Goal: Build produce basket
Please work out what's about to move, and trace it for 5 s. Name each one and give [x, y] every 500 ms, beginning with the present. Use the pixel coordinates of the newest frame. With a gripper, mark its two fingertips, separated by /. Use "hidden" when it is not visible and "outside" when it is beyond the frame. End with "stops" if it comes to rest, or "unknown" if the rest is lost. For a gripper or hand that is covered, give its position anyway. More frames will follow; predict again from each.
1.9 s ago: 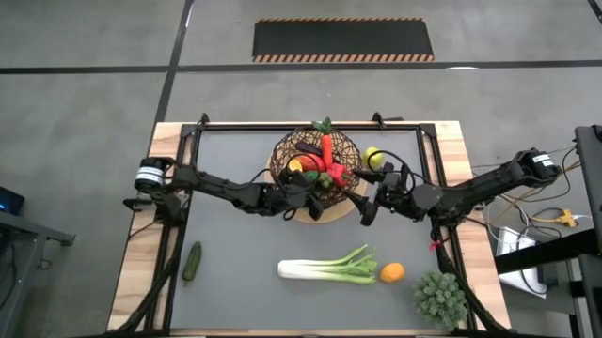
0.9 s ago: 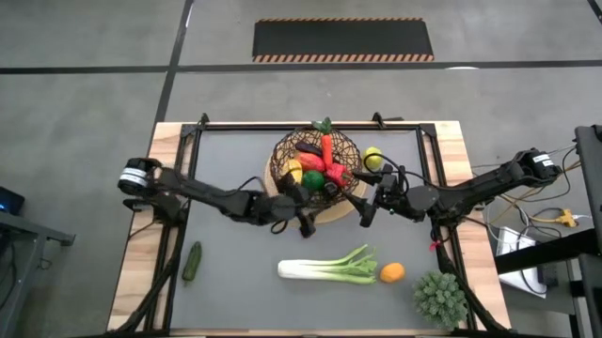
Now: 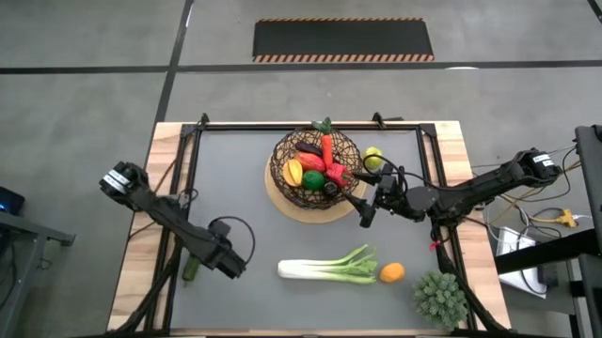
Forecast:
dark green cucumber: [192, 261] [192, 261] [195, 263] hidden hidden hidden [288, 222] [290, 221] [289, 219] [303, 194] hidden
robot's left gripper: [201, 248]/[214, 257] [191, 255]/[205, 263] [192, 257]/[202, 264] [202, 257]/[204, 257] [257, 223]/[258, 225] [279, 229]/[279, 232] [287, 215]/[288, 218] [288, 217]/[289, 220] [287, 211]/[290, 226] [271, 197]/[277, 217] [271, 199]/[276, 218]
robot's right gripper: [343, 192]/[351, 175] [343, 193]/[351, 175] [343, 193]/[351, 175] [343, 193]/[351, 176] [340, 206]/[345, 186] [321, 229]/[321, 207] [297, 238]/[296, 214] [292, 230]/[292, 215] [293, 227]/[293, 220] [317, 200]/[318, 194] [337, 171]/[333, 167]

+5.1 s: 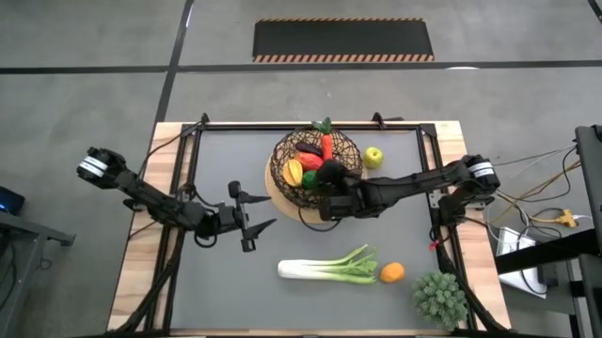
robot's left gripper: [271, 199]/[276, 218] [271, 199]/[276, 218] [271, 199]/[276, 218] [271, 199]/[276, 218] [278, 210]/[280, 229] [293, 247]/[293, 265] [295, 261]/[295, 279] [300, 264]/[300, 281] [301, 259]/[301, 274] [300, 262]/[301, 269] [300, 264]/[301, 265]
robot's right gripper: [338, 166]/[333, 163] [335, 169]/[329, 166] [335, 169]/[327, 165] [335, 164]/[328, 157] [331, 183]/[333, 171] [335, 219]/[335, 209] [343, 230]/[343, 220] [345, 230]/[345, 222] [344, 226]/[345, 219] [332, 238]/[332, 234] [331, 245]/[331, 243]

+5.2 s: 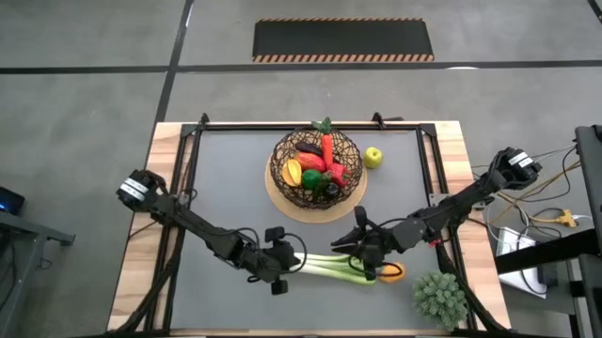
green onion bunch: [329, 265] [330, 265] [330, 266] [330, 262] [329, 258] [328, 253] [315, 251] [306, 237] [304, 223] stops
robot's left gripper: [301, 264]/[301, 264] [301, 263]/[301, 265] [304, 257]/[305, 276] [302, 257]/[303, 273] [302, 258]/[303, 266] [298, 254]/[299, 261] [290, 248]/[290, 256] [283, 238]/[284, 247] [285, 231]/[286, 240] [290, 225]/[292, 234] [291, 221]/[293, 230]
robot's right gripper: [332, 248]/[331, 246] [334, 247]/[333, 245] [334, 247]/[334, 244] [333, 244]/[333, 242] [333, 245]/[333, 242] [346, 228]/[346, 224] [357, 232]/[355, 215] [332, 235]/[333, 216] [318, 231]/[316, 212] [298, 234]/[296, 216] [287, 230]/[287, 223]

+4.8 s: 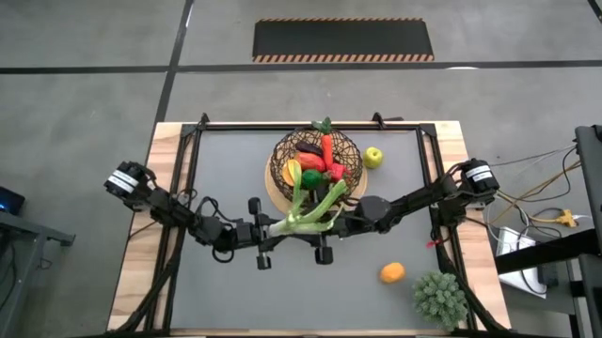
green onion bunch: [305, 216] [305, 223] [300, 197] [305, 151] [310, 139] [310, 144] stops
robot's left gripper: [291, 222]/[293, 230] [290, 217]/[293, 233] [270, 203]/[274, 224] [250, 191]/[256, 211] stops
robot's right gripper: [288, 233]/[287, 220] [287, 229]/[287, 228] [294, 202]/[294, 200] [321, 145]/[322, 144] [324, 144]/[325, 143] [323, 149]/[328, 140] [322, 141]/[327, 132] [340, 146]/[340, 146] [362, 150]/[370, 143] [370, 136]/[388, 129] [374, 141]/[391, 137]

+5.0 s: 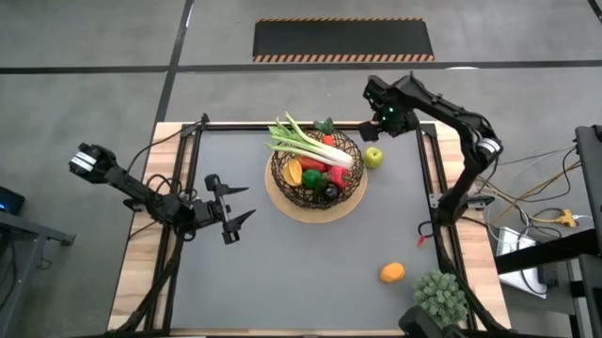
dark green cucumber: [321, 186] [321, 186] [321, 186] [322, 186] [320, 188] [318, 190] [318, 190] [318, 190] [318, 190] [311, 190] [301, 190]
green apple: [373, 158] [373, 158] [373, 158] [374, 158] [375, 157] [375, 152] [372, 143] [356, 150] [346, 158] [344, 161] [343, 163]
robot's right gripper: [374, 141]/[391, 137] [370, 149]/[386, 144] [368, 153]/[385, 148] [365, 157]/[382, 153] [368, 157]/[380, 153] [373, 151]/[386, 147] [370, 138]/[384, 134] [344, 149]/[357, 143] [340, 157]/[352, 150] [336, 164]/[346, 157] [334, 164]/[347, 155]

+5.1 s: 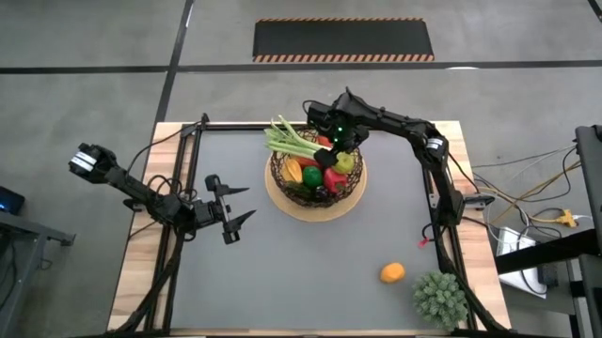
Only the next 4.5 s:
robot's left gripper: [248, 189]/[255, 209] [248, 189]/[255, 209] [248, 189]/[255, 209] [248, 188]/[254, 208] [260, 202]/[261, 223] [294, 219]/[296, 241] [331, 235]/[334, 258] [350, 246]/[353, 268] [366, 255]/[369, 275] [376, 258]/[379, 278]
robot's right gripper: [334, 165]/[347, 155] [337, 166]/[350, 156] [330, 157]/[343, 148] [311, 177]/[320, 159] [321, 223]/[325, 204] [332, 241]/[331, 225] [349, 241]/[347, 225] [371, 253]/[366, 237] [380, 259]/[374, 242] [384, 261]/[379, 245]

